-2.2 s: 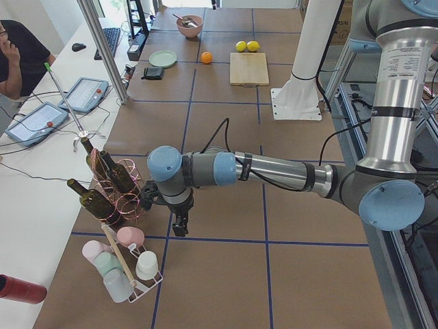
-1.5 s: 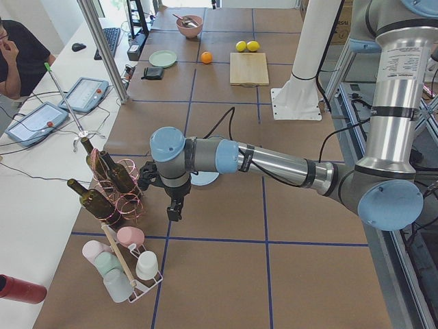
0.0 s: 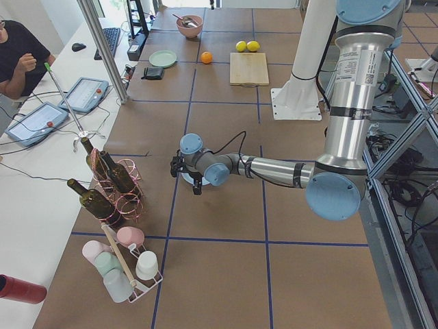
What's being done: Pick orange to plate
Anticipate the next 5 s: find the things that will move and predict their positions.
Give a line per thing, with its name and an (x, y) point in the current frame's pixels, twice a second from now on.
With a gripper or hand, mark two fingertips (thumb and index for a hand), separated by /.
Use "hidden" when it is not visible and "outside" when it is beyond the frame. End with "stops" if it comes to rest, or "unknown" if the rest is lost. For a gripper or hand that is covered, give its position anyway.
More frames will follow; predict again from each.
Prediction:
light blue plate: (201, 173) (201, 169) (202, 166) (202, 160) (202, 126) (208, 115) (214, 104) (215, 101) stops
person's hand: (31, 57)/(35, 60) (37, 59)/(41, 63) (43, 62)/(48, 67) (48, 64)/(54, 70) stops
robot's left gripper: (199, 193)/(201, 176) (202, 193)/(204, 178) (203, 191)/(204, 181) (202, 173)/(202, 173) (201, 131)/(201, 130) (212, 109)/(212, 108) (216, 111)/(216, 110) (215, 111)/(215, 102) (212, 106)/(212, 93) stops
robot's right gripper: (213, 8)/(211, 3) (212, 8)/(211, 3) (212, 8)/(211, 3) (212, 7)/(210, 3) (213, 6)/(210, 2) (213, 7)/(211, 3) (212, 9)/(210, 5) (210, 19)/(209, 15) (206, 39)/(206, 33) (204, 51)/(205, 45) (204, 55)/(206, 49)

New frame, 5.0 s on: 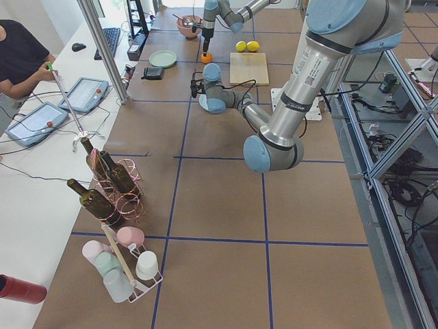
orange: (206, 58) (206, 58) (205, 58) (205, 58) hidden hidden hidden hidden hidden hidden (214, 97)
robot's left gripper: (211, 106)/(210, 93) (212, 107)/(211, 94) (212, 107)/(211, 93) (210, 98)/(210, 84) (209, 98)/(209, 82) (209, 101)/(209, 85) (209, 102)/(209, 86) (209, 102)/(209, 86) (209, 103)/(209, 86) (208, 120)/(209, 104) (191, 163)/(198, 148)
robot's right gripper: (204, 55)/(206, 49) (206, 59)/(208, 53) (206, 61)/(207, 54) (203, 63)/(204, 58) (209, 84)/(211, 79) (214, 97)/(215, 92) (214, 99)/(215, 94) (213, 100)/(215, 94) (214, 94)/(215, 88) (207, 58)/(210, 55) (206, 28)/(206, 24)

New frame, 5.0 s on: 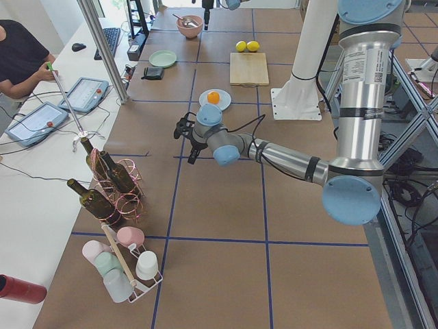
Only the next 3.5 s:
robot's left gripper: (191, 162)/(198, 147) (180, 202)/(192, 183) (186, 222)/(196, 200) (193, 224)/(202, 201) (193, 223)/(202, 200) (188, 220)/(198, 197) stops
robot's right gripper: (206, 28)/(206, 24) (210, 9)/(208, 4) (214, 5)/(211, 0) (215, 6)/(213, 0) (216, 6)/(214, 1) (213, 6)/(211, 1) stops

